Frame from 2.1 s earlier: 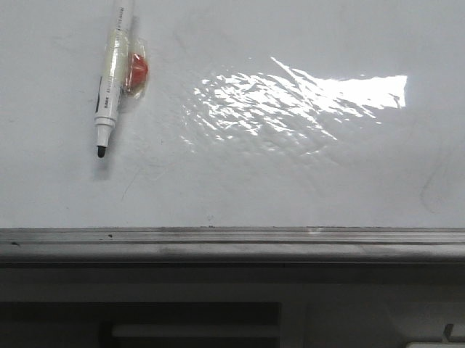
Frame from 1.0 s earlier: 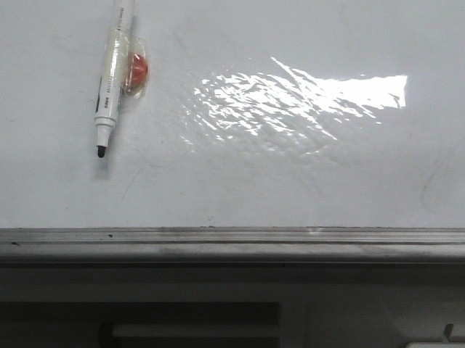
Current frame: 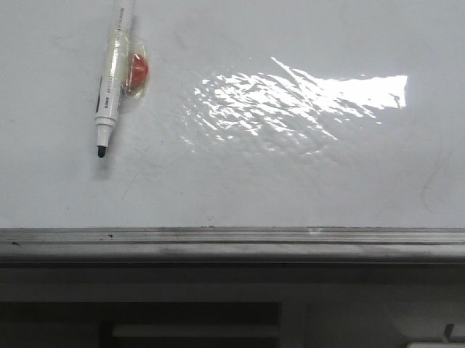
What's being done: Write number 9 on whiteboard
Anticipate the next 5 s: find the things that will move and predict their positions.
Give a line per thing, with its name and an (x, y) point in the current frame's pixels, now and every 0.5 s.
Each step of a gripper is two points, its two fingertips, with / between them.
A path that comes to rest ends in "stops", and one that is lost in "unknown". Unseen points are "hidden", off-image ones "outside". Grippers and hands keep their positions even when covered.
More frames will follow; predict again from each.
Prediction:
white marker with taped red magnet: (115, 70) (115, 70) (115, 70) (115, 70) (115, 70) (107, 61) (170, 91) (196, 93) (199, 93) hidden hidden
left gripper: outside outside outside outside (128, 94)/(83, 104) (118, 102)/(89, 96) (140, 174)/(123, 140) (147, 198)/(136, 150) (147, 201)/(138, 151) outside outside
right gripper: outside outside outside outside outside outside outside (276, 123)/(320, 72) (117, 60)/(235, 51) outside outside

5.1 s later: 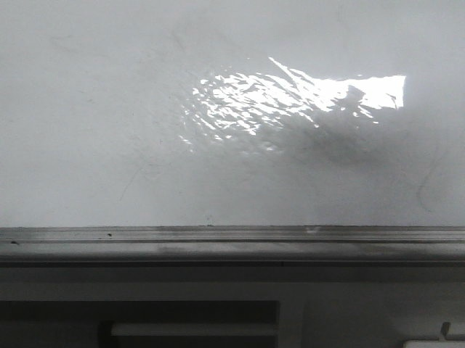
white marker with taped red magnet: hidden (356, 0) (366, 0) (374, 3) (377, 6) (399, 15) (445, 99) (423, 65) (330, 47) (236, 86) (235, 93)
left gripper: outside outside outside outside outside outside outside outside outside (207, 199)/(189, 143) (229, 217)/(191, 152)
right gripper: outside outside outside outside outside outside (432, 74)/(455, 72) outside outside (203, 52)/(257, 41) (194, 64)/(255, 46)

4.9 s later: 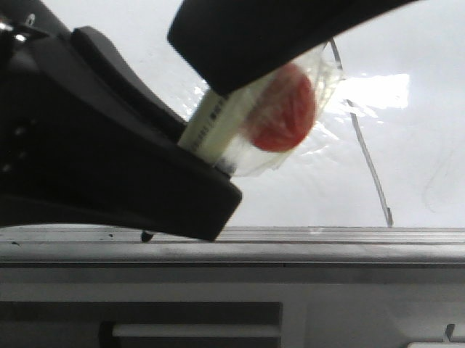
white marker with taped red magnet: (234, 93) (228, 86) (179, 56) (143, 30) (180, 35) (183, 39) (178, 45) (179, 45) (180, 45) (183, 46) (186, 45)
left gripper: (228, 216)/(190, 151) (224, 202)/(185, 150) (189, 137)/(151, 117) (165, 81)/(131, 77) (201, 85)/(167, 80) (207, 81)/(164, 79) (212, 57)/(153, 67) outside outside outside outside

